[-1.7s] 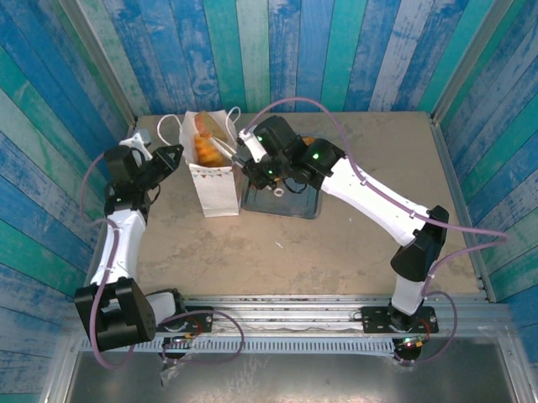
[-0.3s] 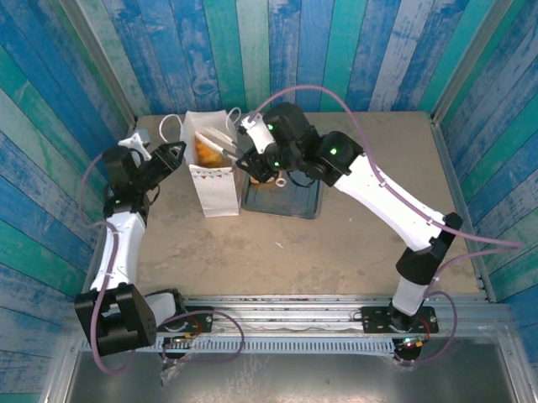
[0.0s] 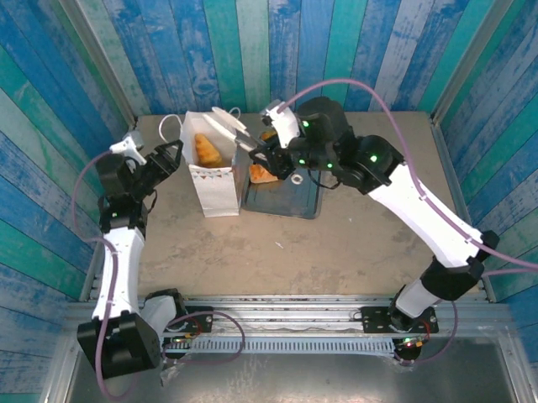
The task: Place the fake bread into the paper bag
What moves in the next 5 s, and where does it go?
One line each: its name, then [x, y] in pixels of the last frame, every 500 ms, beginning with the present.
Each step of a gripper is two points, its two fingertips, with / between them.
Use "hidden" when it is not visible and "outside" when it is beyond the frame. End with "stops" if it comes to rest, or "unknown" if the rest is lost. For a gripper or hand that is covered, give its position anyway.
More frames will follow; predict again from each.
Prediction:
striped orange bread roll: [265, 173] [265, 173] [265, 173] [265, 173] [265, 173] [264, 175] [264, 176] [264, 176] [266, 177] [269, 176] [279, 152]
robot's left gripper: [169, 152]/[181, 142] [154, 159]/[175, 149] [155, 163]/[177, 154] [155, 164]/[177, 155] [155, 164]/[177, 155] [155, 165]/[177, 154] [154, 164]/[176, 153] [153, 162]/[175, 152] [153, 162]/[175, 151] [152, 161]/[175, 150] [158, 158]/[179, 146]
robot's right gripper: [251, 154]/[261, 146] [304, 162]/[316, 155] [315, 194]/[323, 185] [307, 197]/[314, 184] [301, 193]/[309, 179] [297, 196]/[305, 184] [301, 201]/[310, 188] [295, 198]/[305, 182] [293, 198]/[302, 185] [300, 195]/[306, 186] [316, 184]/[325, 176]

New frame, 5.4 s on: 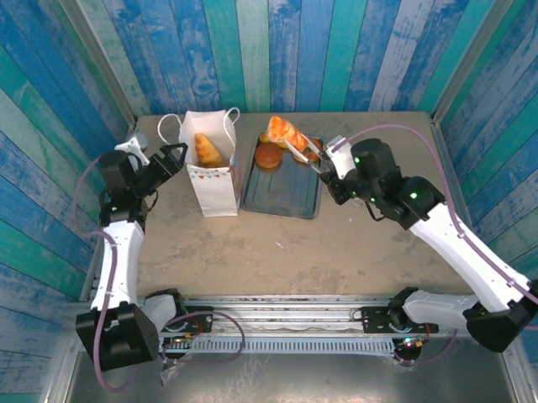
striped orange bread roll: [287, 134] [247, 121] [205, 117] [202, 117] [213, 120] [216, 125] [214, 127] hidden hidden hidden hidden
robot's left gripper: [170, 158]/[185, 146] [182, 149]/[192, 139] [185, 145]/[192, 140] [185, 145]/[190, 140] [181, 145]/[186, 141] [181, 145]/[185, 141] [181, 146]/[185, 142] [182, 146]/[186, 142] [180, 148]/[189, 141] [166, 154]/[180, 143] [163, 167]/[180, 153]
robot's right gripper: [321, 176]/[331, 168] [297, 171]/[305, 163] [245, 164]/[253, 158] [236, 161]/[245, 156] [245, 158]/[254, 152] [248, 159]/[257, 151] [245, 160]/[259, 149] [244, 160]/[258, 148] [241, 152]/[255, 140] [293, 135]/[310, 126] [309, 183]/[324, 177]

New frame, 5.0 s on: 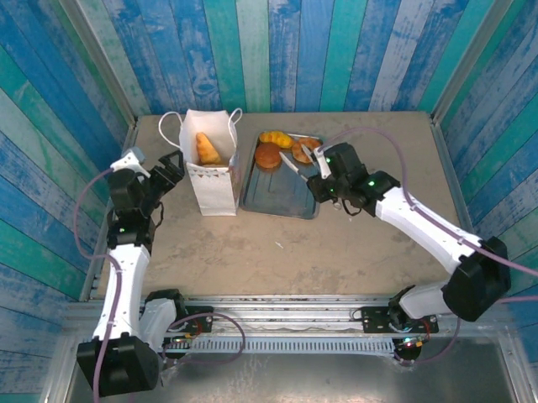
round brown bun: [268, 155] [268, 155] [268, 155] [268, 155] [268, 155] [268, 154] [274, 153] [282, 148] [289, 142] [280, 138] [240, 121]
robot's left gripper: [163, 167]/[181, 153] [172, 167]/[189, 154] [172, 167]/[190, 155] [172, 167]/[190, 154] [172, 168]/[190, 156] [172, 169]/[190, 157] [165, 163]/[184, 150] [165, 156]/[184, 142] [170, 151]/[186, 136] [176, 138]/[187, 129] [179, 135]/[185, 130]
robot's right gripper: [309, 184]/[323, 177] [298, 189]/[314, 181] [288, 185]/[304, 176] [283, 185]/[299, 176] [282, 182]/[297, 173] [284, 182]/[297, 175] [293, 182]/[304, 177] [307, 182]/[318, 176] [320, 180]/[331, 174] [320, 181]/[332, 172] [284, 166]/[295, 155]

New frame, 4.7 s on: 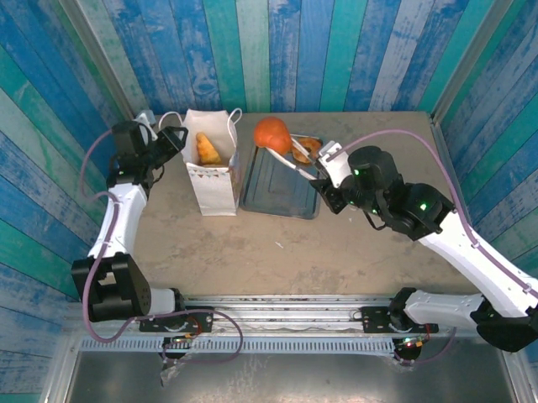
round brown bun: [272, 136] [219, 112] [214, 124] [209, 137] [214, 146] [222, 154] [224, 158] stops
robot's left gripper: [178, 138]/[187, 130] [180, 134]/[185, 130] [182, 132]/[185, 130] [183, 132]/[185, 130] [183, 132]/[185, 130] [183, 134]/[188, 129] [170, 136]/[183, 125] [149, 153]/[170, 138] [157, 175]/[177, 159] [162, 182]/[181, 166] [162, 181]/[181, 165]
robot's right gripper: [312, 181]/[323, 171] [264, 160]/[274, 150] [242, 167]/[252, 157] [243, 172]/[255, 160] [241, 171]/[257, 156] [242, 166]/[259, 150] [267, 145]/[286, 129] [312, 159]/[330, 148] [309, 170]/[322, 157] [299, 158]/[310, 146] [294, 155]/[303, 144]

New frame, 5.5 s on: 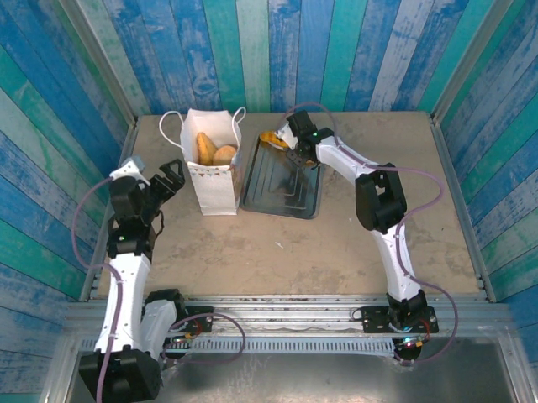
yellow croissant: [275, 139] [283, 115] [288, 96] [229, 109] [207, 124] [209, 131] [214, 146] [213, 158] stops
robot's left gripper: [159, 178]/[179, 162] [150, 162]/[172, 146] [165, 162]/[181, 146] [176, 148]/[185, 138] [180, 143]/[185, 137] [183, 142]/[186, 138] [183, 142]/[186, 138] [184, 141]/[186, 138] [181, 146]/[187, 139] [156, 153]/[175, 140] [142, 164]/[167, 151]
robot's right gripper: [295, 156]/[302, 148] [304, 139]/[312, 133] [310, 134]/[320, 130] [268, 151]/[276, 144] [240, 159]/[247, 153] [237, 159]/[245, 153] [239, 164]/[251, 154] [237, 162]/[251, 150] [238, 156]/[253, 143] [267, 145]/[285, 131] [326, 149]/[345, 143]

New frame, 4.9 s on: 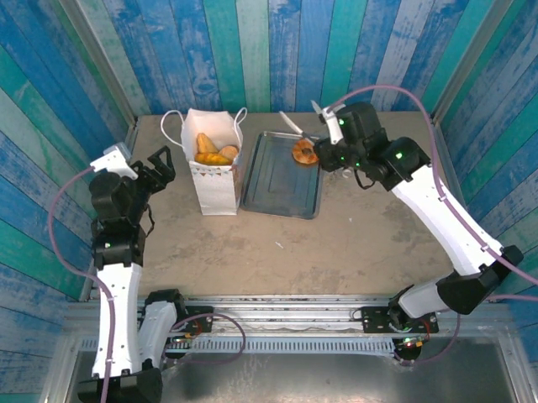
ring-shaped bread: [307, 151] [307, 151] [307, 151] [307, 151] [307, 151] [306, 150] [306, 150] [305, 143] [292, 139] [261, 132] [208, 121]
robot's left gripper: [142, 161]/[167, 148] [145, 170]/[169, 157] [146, 170]/[170, 157] [146, 170]/[171, 157] [145, 171]/[170, 157] [145, 171]/[170, 158] [145, 172]/[170, 158] [144, 171]/[168, 156] [154, 168]/[174, 152] [162, 155]/[179, 140] [174, 147]/[183, 138]
robot's right gripper: [315, 149]/[334, 140] [331, 159]/[347, 154] [326, 157]/[340, 153] [326, 158]/[338, 154] [325, 160]/[337, 155] [324, 161]/[335, 156] [325, 161]/[333, 158] [328, 157]/[335, 153] [325, 163]/[332, 158] [308, 161]/[316, 154] [249, 150]/[256, 143]

